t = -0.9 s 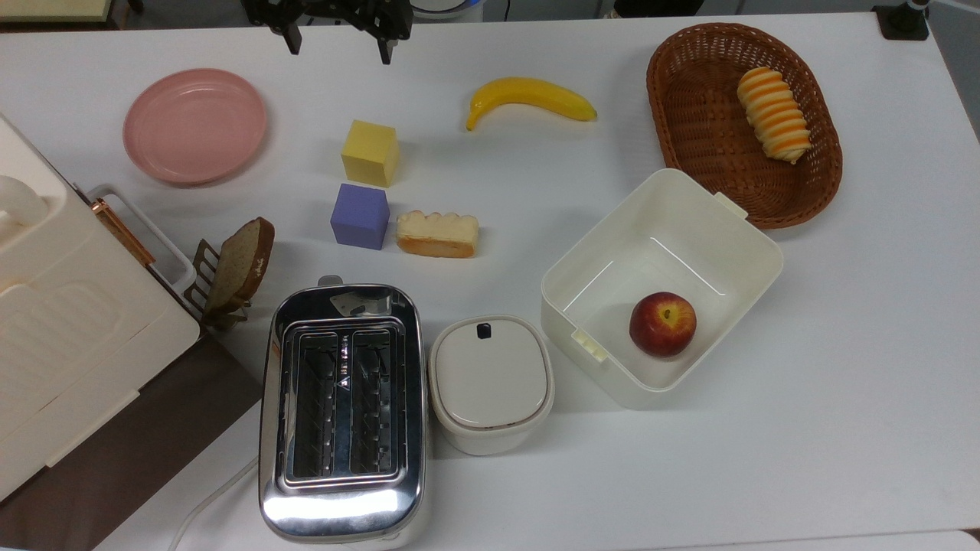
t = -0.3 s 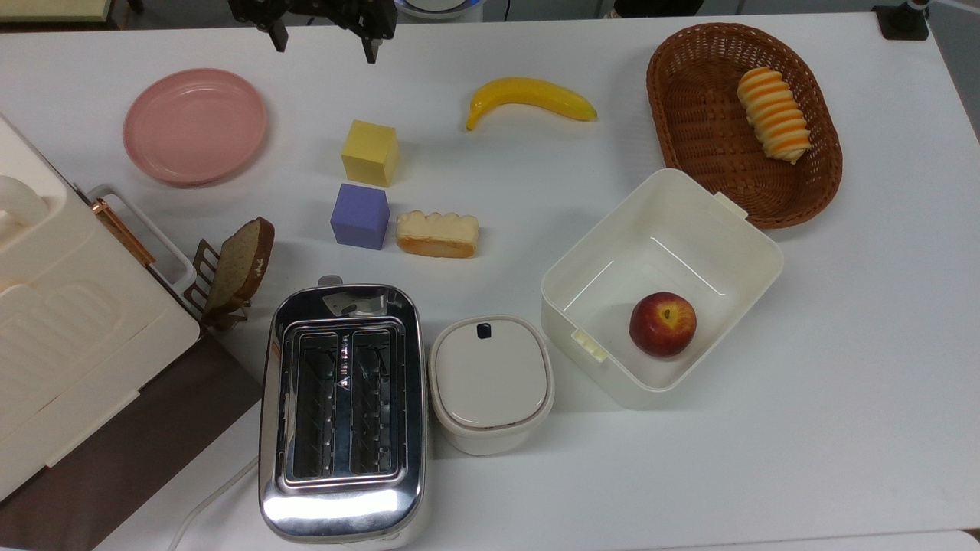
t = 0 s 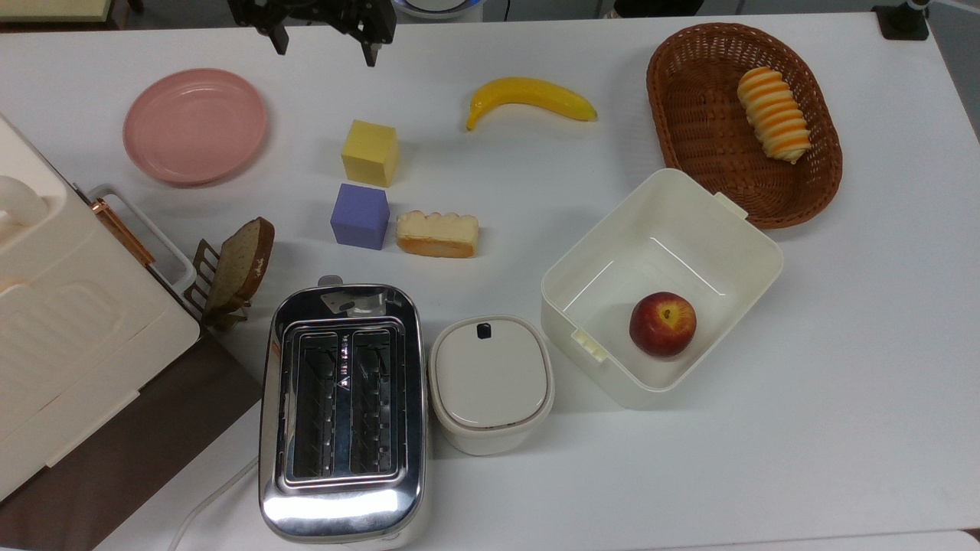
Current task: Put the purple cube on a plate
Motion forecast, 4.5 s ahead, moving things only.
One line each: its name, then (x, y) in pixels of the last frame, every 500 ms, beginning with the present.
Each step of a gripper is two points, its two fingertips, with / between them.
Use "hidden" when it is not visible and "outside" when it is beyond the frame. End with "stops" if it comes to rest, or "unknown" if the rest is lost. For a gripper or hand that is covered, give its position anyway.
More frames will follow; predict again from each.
purple cube: (360, 216) (360, 216) (360, 216) (363, 227) (374, 239) (321, 182) (210, 121) (189, 111) stops
pale rectangular bread piece: (438, 234) (438, 234) (438, 234) (441, 236) (452, 241) (462, 235) stops
gripper: (287, 49)/(368, 59) (287, 85)/(359, 97) (312, 143)/(376, 153) (323, 201)/(388, 209) (345, 246)/(408, 252) (305, 196)/(347, 198) (193, 131)/(235, 132) (148, 115)/(203, 115) (160, 88)/(230, 85) (292, 51)/(373, 55)

